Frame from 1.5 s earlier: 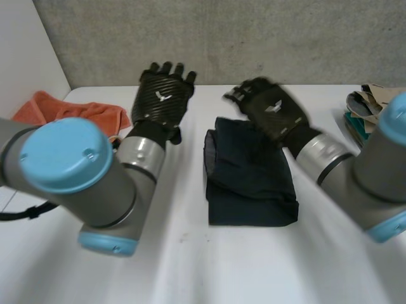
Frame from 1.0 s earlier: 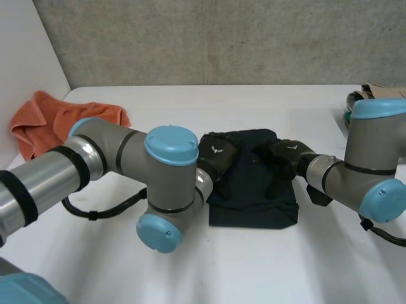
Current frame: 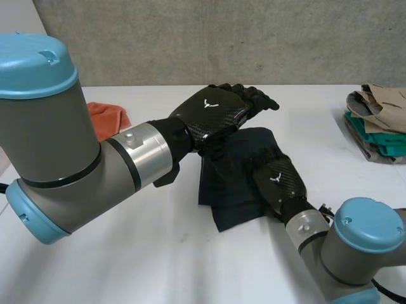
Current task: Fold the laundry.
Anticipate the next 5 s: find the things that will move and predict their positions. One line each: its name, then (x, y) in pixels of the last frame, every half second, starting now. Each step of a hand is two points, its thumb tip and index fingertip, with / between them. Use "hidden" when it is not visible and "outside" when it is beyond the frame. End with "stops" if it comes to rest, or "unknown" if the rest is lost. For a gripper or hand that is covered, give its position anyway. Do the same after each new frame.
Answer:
dark navy shorts: (244, 177) (297, 147) (351, 117) (383, 99) stops
orange towel: (69, 131) (69, 131) (69, 131) (69, 131) (69, 131) (69, 131) (69, 131) (72, 131) (98, 140) (163, 180) (215, 212)
left robot hand: (232, 181)/(277, 107) (229, 178)/(273, 105) (226, 174)/(268, 104) (201, 168)/(239, 102) (142, 157)/(172, 100) (84, 147)/(105, 99) (60, 148)/(76, 111) (78, 143)/(87, 116) (108, 129)/(121, 107) (114, 178)/(136, 140) (119, 218)/(147, 171)
right robot hand: (261, 204)/(246, 166) outside outside outside outside (281, 186)/(253, 129) (284, 200)/(257, 144) (287, 199)/(260, 144) (293, 199)/(265, 143) (309, 221)/(272, 166) (321, 240)/(275, 185)

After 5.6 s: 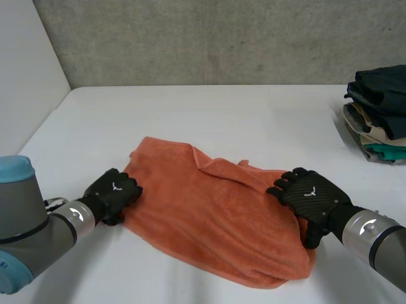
orange towel: (217, 212) (219, 207) (211, 201) (197, 195) (193, 189) (225, 141) (225, 142) (225, 144) (225, 146) (225, 144) (224, 140)
left robot hand: (121, 220)/(140, 193) (118, 187)/(130, 168) (106, 153)/(113, 138) (90, 122)/(93, 108) (86, 115)/(88, 101) (76, 115)/(76, 100) (85, 129)/(88, 111) (93, 143)/(99, 121) (101, 157)/(110, 132) (96, 153)/(105, 127) (96, 147)/(104, 124)
right robot hand: (310, 246)/(268, 191) (310, 242)/(275, 194) (312, 236)/(283, 195) (315, 231)/(288, 195) (281, 229)/(265, 210) (395, 109)/(382, 92) (367, 130)/(355, 109) (339, 151)/(328, 126) (311, 172)/(301, 143) (318, 188)/(307, 158) (325, 174)/(316, 153)

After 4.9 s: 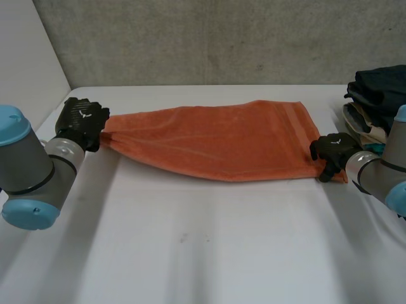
orange towel: (225, 142) (219, 134) (229, 197) (231, 183) (231, 182) (230, 182) (230, 181) (231, 182) (231, 181) (231, 181) (239, 182)
left robot hand: (96, 148)/(104, 124) (95, 147)/(102, 124) (80, 224)/(100, 194) (115, 168)/(125, 140) (127, 179)/(145, 133) (117, 173)/(133, 130) (121, 149)/(132, 108) (150, 154)/(164, 113) (148, 157)/(163, 112) (136, 154)/(152, 102) (138, 160)/(153, 103)
right robot hand: (323, 179)/(314, 157) (335, 154)/(325, 137) (391, 212)/(366, 195) (347, 166)/(333, 143) (346, 189)/(325, 140) (353, 217)/(329, 168) (352, 219)/(330, 174) (355, 219)/(333, 175) (356, 212)/(340, 180) (396, 205)/(386, 178) (370, 212)/(350, 174)

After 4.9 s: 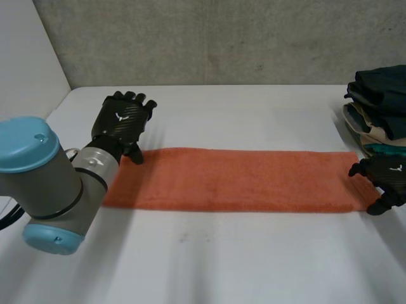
orange towel: (231, 181) (270, 186) (249, 186) (219, 187) (217, 192) (205, 192) (203, 193) (201, 190) (198, 187) (195, 184) (233, 121)
left robot hand: (139, 161)/(154, 104) (134, 158)/(149, 99) (122, 155)/(135, 94) (150, 164)/(167, 103) (165, 170)/(186, 109) (156, 158)/(173, 95) (175, 207)/(180, 153) (186, 208)/(196, 152) (192, 193)/(212, 131) (199, 178)/(228, 110) (189, 153)/(218, 84)
right robot hand: (370, 212)/(350, 174) outside (181, 181)/(162, 168) (240, 205)/(215, 172) (271, 185)/(251, 157) (228, 172)/(203, 121) (229, 202)/(211, 154) (227, 208)/(210, 168) (221, 206)/(204, 173) (216, 204)/(197, 178) (250, 128)/(231, 102)

